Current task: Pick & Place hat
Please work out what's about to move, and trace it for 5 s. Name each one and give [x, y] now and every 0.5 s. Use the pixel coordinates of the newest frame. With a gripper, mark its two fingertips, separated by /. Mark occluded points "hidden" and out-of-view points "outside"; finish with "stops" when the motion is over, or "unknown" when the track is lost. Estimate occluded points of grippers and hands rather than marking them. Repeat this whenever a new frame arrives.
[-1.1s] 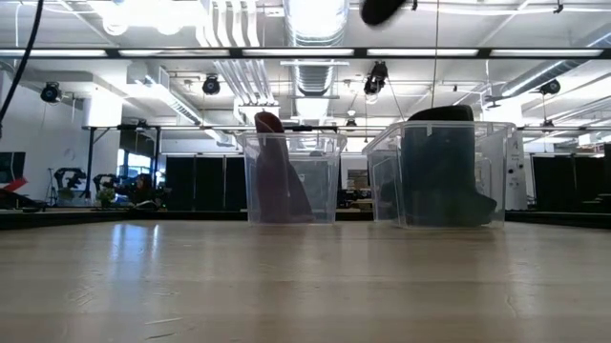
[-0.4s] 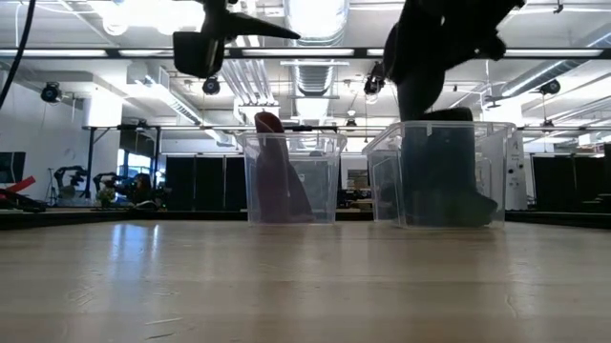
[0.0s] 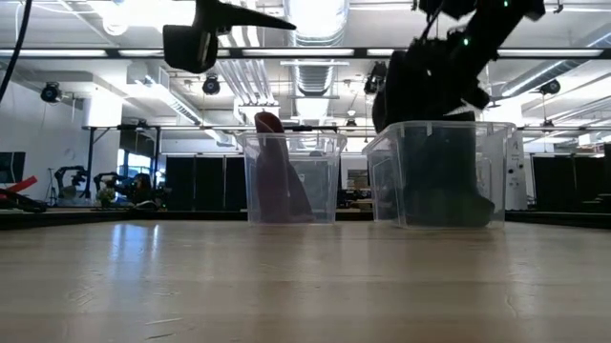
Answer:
robot's left gripper: [288, 19]/outside [282, 14]/outside [283, 10]/outside outside outside [198, 2]/outside outside [161, 14]/outside [144, 31]/[125, 17] [144, 75]/[126, 64] [150, 82]/[136, 72]
robot's right gripper: [413, 124]/[414, 124] [421, 149]/[422, 150] [404, 86]/[414, 96] outside/[409, 10] outside/[485, 20] [522, 8]/[511, 30] [520, 57]/[510, 75] [522, 88]/[513, 103] stops

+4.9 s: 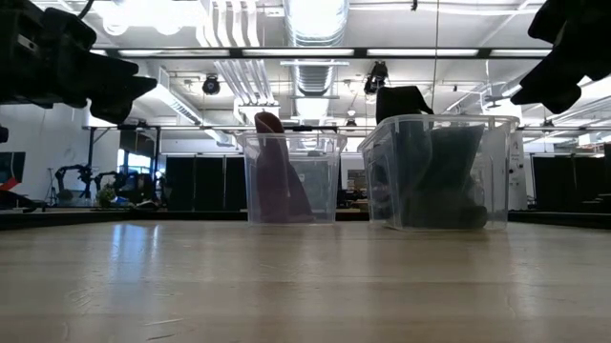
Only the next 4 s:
robot's right gripper: [522, 88]/[513, 102] [522, 88]/[513, 102] [526, 85]/[515, 99] [514, 5]/[502, 27] outside [527, 43]/[500, 56] [514, 64]/[493, 74] [506, 74]/[487, 86] [506, 74]/[487, 86]

